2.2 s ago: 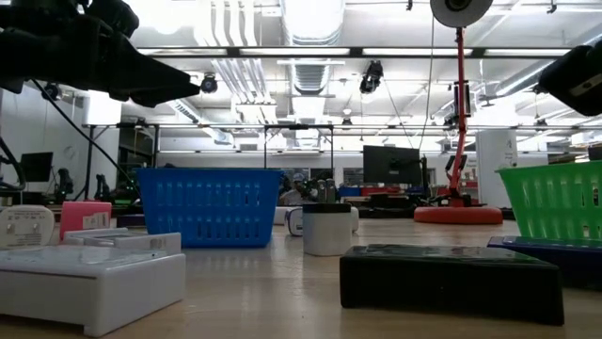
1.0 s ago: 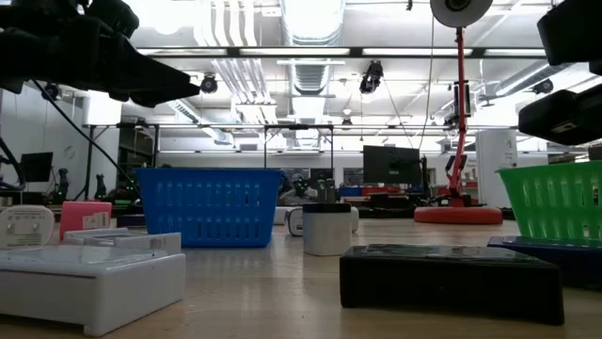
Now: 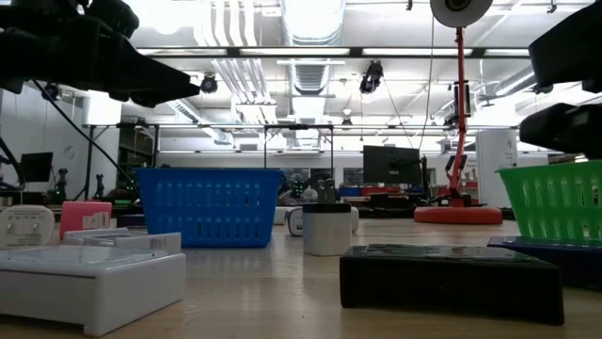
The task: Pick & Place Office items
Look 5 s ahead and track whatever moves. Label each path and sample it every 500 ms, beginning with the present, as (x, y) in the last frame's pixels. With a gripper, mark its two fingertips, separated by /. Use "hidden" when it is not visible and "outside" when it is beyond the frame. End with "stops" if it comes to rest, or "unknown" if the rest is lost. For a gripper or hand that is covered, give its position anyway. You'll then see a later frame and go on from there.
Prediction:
robot's left gripper: (200, 90)/(189, 81) (200, 89)/(189, 80) (200, 88)/(189, 80) (195, 112)/(188, 107) (180, 136)/(175, 135) (163, 147)/(161, 146) (156, 169)/(153, 177) (151, 198)/(142, 211) (157, 206)/(147, 214) (153, 214)/(141, 219) (147, 224)/(135, 230)
robot's right gripper: outside outside outside/(583, 175) (493, 88)/(461, 90) (435, 71)/(420, 73) (419, 91)/(411, 90) (413, 94)/(407, 90) stops

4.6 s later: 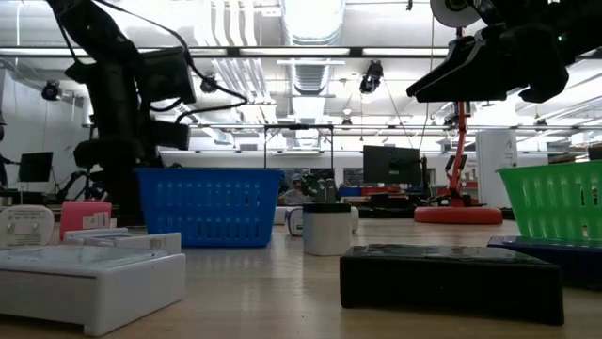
dark blue power bank: (134, 220) (134, 220) (134, 220) (134, 220) hidden (181, 168) (185, 136) (184, 98) (183, 95) (179, 89) (184, 93)
robot's left gripper: (149, 218)/(137, 224) (147, 224)/(136, 230) (150, 222)/(146, 227) (151, 223)/(146, 227) (175, 211)/(171, 213) (184, 183)/(180, 184) (196, 133)/(191, 131) (191, 100)/(183, 94) (191, 97)/(182, 92) (187, 91)/(176, 84) (193, 88)/(181, 80)
robot's right gripper: (416, 98)/(408, 94) (415, 98)/(408, 94) (415, 98)/(408, 94) (415, 98)/(408, 94) (415, 98)/(408, 94) (415, 96)/(408, 93) (416, 100)/(410, 98) (414, 92)/(407, 91) (439, 54)/(427, 59) (454, 60)/(439, 65) (453, 60)/(439, 65)

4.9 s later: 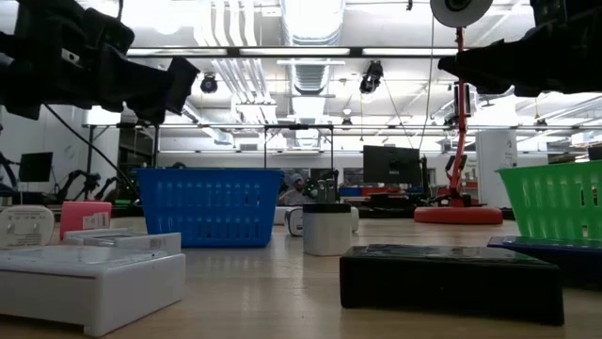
dark blue power bank: (179, 86) (205, 125) (228, 166) (221, 202) (212, 223) (212, 224) hidden hidden hidden hidden hidden
robot's left gripper: (187, 88)/(175, 81) (220, 119)/(209, 114) (237, 170)/(227, 169) (228, 205)/(216, 208) (230, 216)/(218, 220) (229, 216)/(218, 221) (231, 216)/(212, 222) (238, 192)/(221, 197) (267, 166)/(257, 171) (292, 135)/(286, 137) (315, 149)/(311, 153)

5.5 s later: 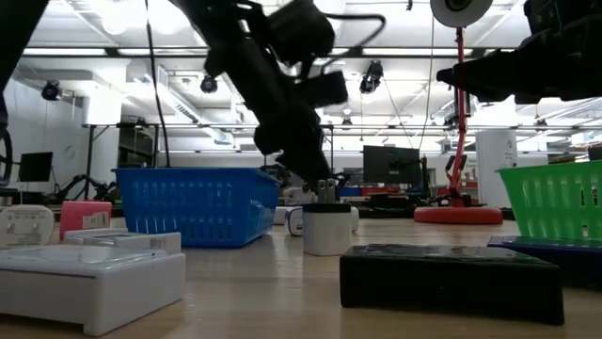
white charger with black plug end: (343, 219) (343, 219) (343, 219) (343, 219) (344, 219) (345, 219) (351, 202) (337, 168) (291, 135) (260, 125) (259, 120)
robot's left gripper: (333, 189)/(332, 194) (334, 202)/(334, 209) (335, 203)/(336, 208) (335, 207)/(336, 211) (336, 219)/(337, 225) (337, 217)/(337, 221) (343, 196)/(345, 200) (328, 166)/(329, 169) (285, 133)/(285, 136) (248, 117)/(247, 118) (257, 119)/(254, 120)
robot's right gripper: (451, 72)/(438, 77) (451, 77)/(438, 81) (451, 75)/(438, 80) (451, 75)/(438, 80) (451, 75)/(438, 80) (451, 75)/(438, 80) (452, 85)/(438, 90) (440, 81)/(428, 86) (380, 56)/(372, 63) (296, 94)/(296, 100) (289, 105)/(290, 109)

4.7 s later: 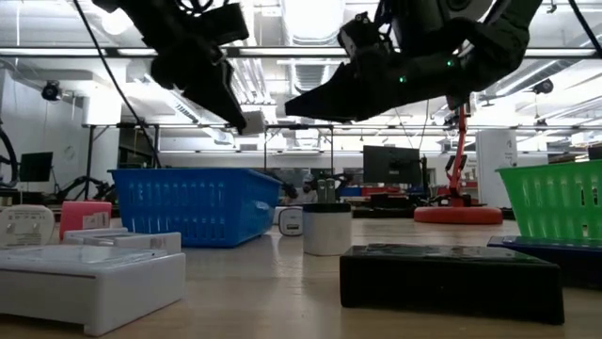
white charger with black plug end: (250, 123) (265, 118) (275, 112) (280, 106) (283, 103) stops
robot's left gripper: (247, 124)/(245, 126) (260, 119)/(258, 121) (269, 113)/(267, 115) (275, 108)/(273, 109) (277, 106)/(276, 106) (279, 104)/(278, 104) (280, 104)/(278, 104) (282, 113)/(281, 114) (281, 114)/(279, 115) (271, 121)/(265, 124) (261, 104)/(254, 106)

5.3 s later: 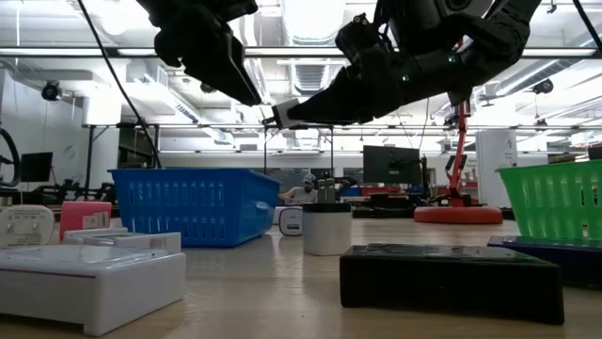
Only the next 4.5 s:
white charger with black plug end: (287, 114) (295, 115) (347, 100) (398, 84) (452, 78) (516, 86) (574, 109) (593, 137) hidden hidden
green plastic basket: (563, 204) (563, 204) (563, 204) (563, 204) (563, 204) (563, 204) (563, 204) (563, 204) (570, 193) (574, 187)
robot's left gripper: (259, 102)/(253, 105) (258, 89)/(251, 90) (214, 66)/(204, 61) (187, 64)/(173, 56) (184, 72)/(170, 65) stops
robot's right gripper: (290, 113)/(290, 116) (301, 114)/(299, 116) (344, 78)/(339, 82) (406, 69)/(396, 76) (463, 79)/(447, 86) (526, 92)/(503, 100) outside/(582, 112) outside/(600, 164) outside outside

